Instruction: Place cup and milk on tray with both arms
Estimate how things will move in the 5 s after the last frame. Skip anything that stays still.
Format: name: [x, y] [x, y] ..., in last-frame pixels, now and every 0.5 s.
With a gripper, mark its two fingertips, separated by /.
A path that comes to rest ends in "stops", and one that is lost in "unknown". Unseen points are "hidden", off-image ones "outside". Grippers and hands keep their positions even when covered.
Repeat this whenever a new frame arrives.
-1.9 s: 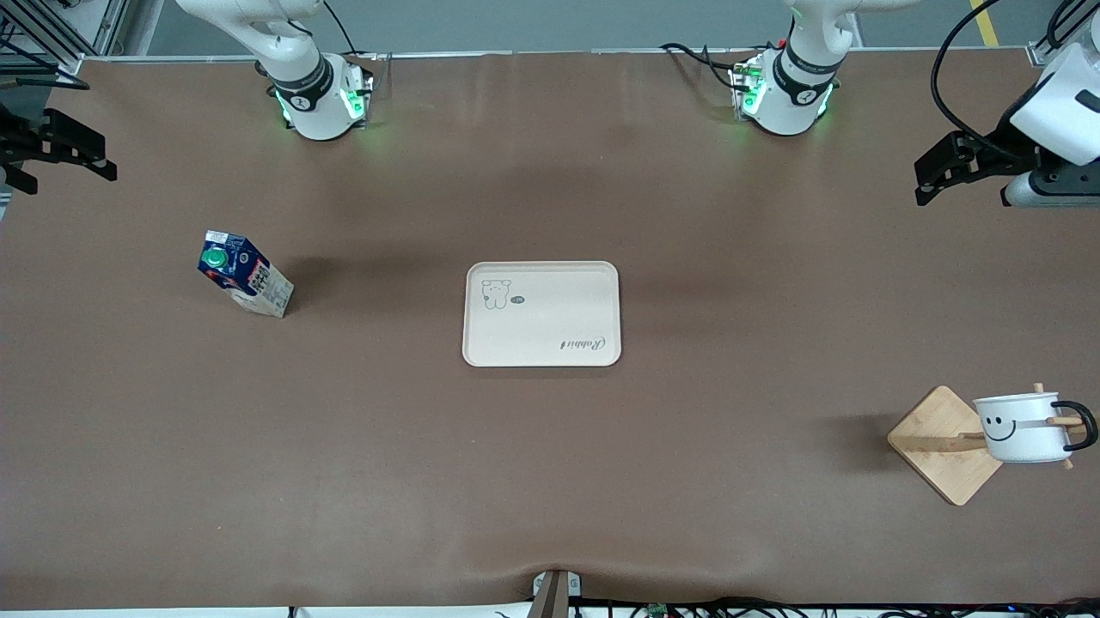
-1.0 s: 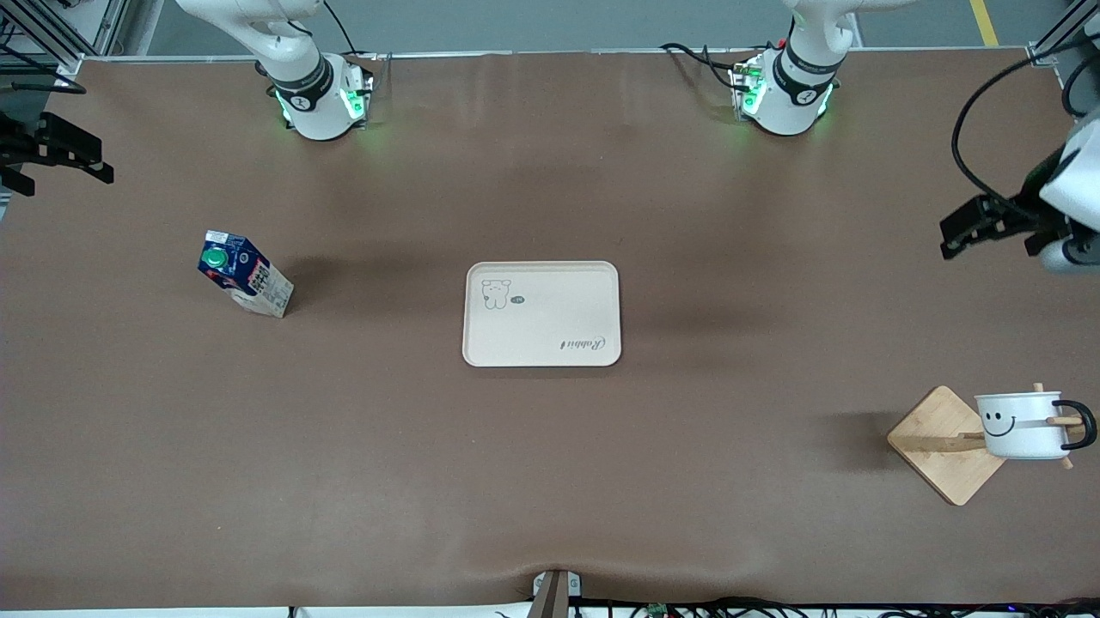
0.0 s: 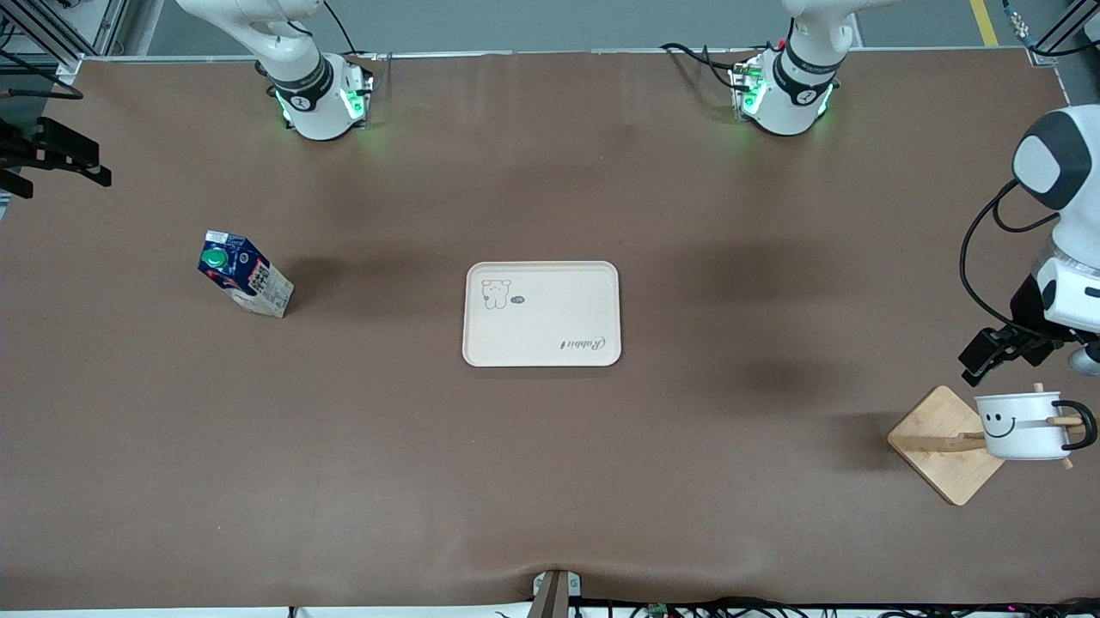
white smiley mug with black handle: [1028, 427] [1028, 427] [1028, 427] [1028, 427] [1030, 431] [1032, 435] [1008, 430] [956, 413] [796, 378] [652, 335] hidden
robot's left gripper: [973, 382]/[1027, 363] [970, 399]/[1015, 377] [966, 413]/[1010, 392] [974, 420]/[1006, 405] [984, 422]/[997, 416] [986, 421]/[990, 419] [978, 419]/[982, 418] [932, 393]/[937, 392] [764, 359]/[769, 358] [606, 315]/[610, 314] [564, 286]/[567, 284]

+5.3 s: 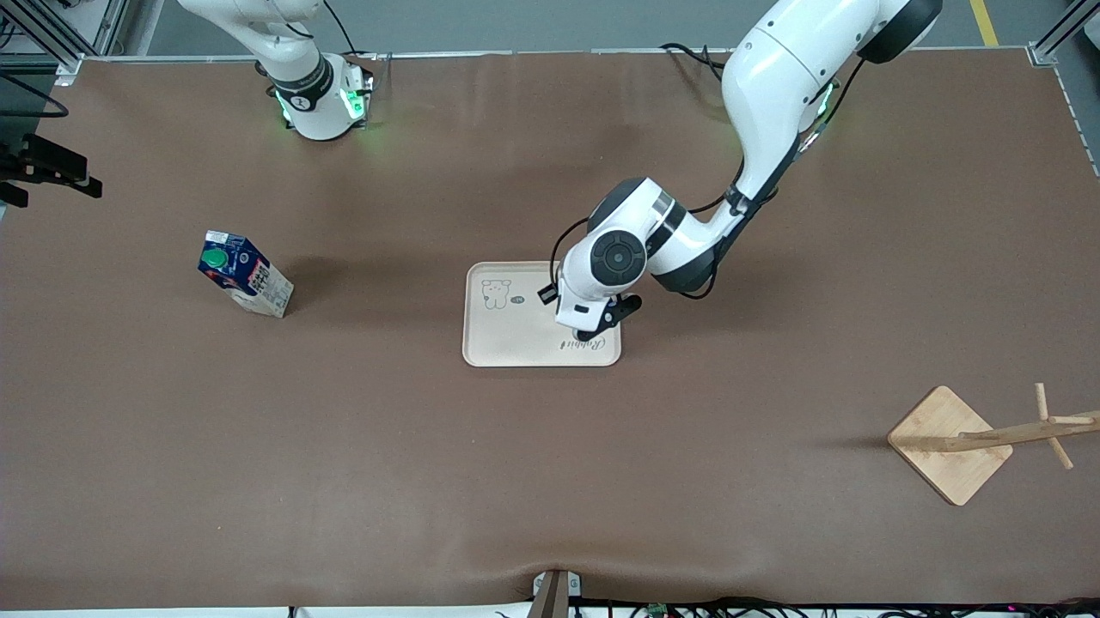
blue and white milk carton: [246, 275] [246, 275] [246, 275] [246, 275] [246, 275] [246, 275] [241, 269] [250, 255] [375, 263] [468, 289] [486, 300]
robot's left gripper: [559, 283]/[563, 281] [555, 290]/[571, 280] [569, 312]/[612, 285] [696, 338]/[751, 314] [844, 336]/[908, 319] [939, 300]/[1015, 291] [956, 230]/[1035, 222] [956, 212]/[1031, 204] [939, 212]/[1014, 206] stops
robot's right gripper: [29, 200]/[98, 191] [54, 219]/[118, 210] [85, 257]/[144, 249] [137, 273]/[189, 270] [178, 260]/[227, 267] [192, 253]/[239, 261] [217, 254]/[253, 261] [190, 228]/[230, 232] [339, 246]/[374, 248] [465, 271]/[499, 278] [474, 282]/[507, 289]

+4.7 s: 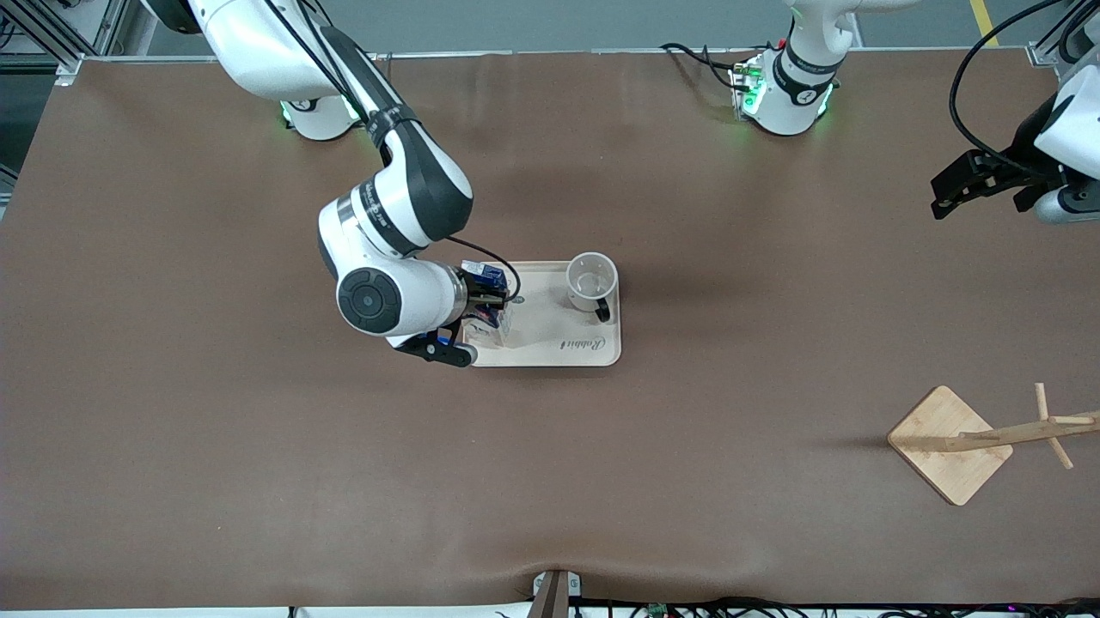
robot's right gripper: [466, 285]/[499, 292] [478, 280]/[510, 286] [474, 280]/[515, 286] [466, 281]/[515, 288] [415, 291]/[468, 300] [139, 281]/[205, 283] [40, 229]/[118, 231] [24, 221]/[103, 215] [42, 215]/[113, 206] [40, 210]/[111, 201] [24, 207]/[98, 198]

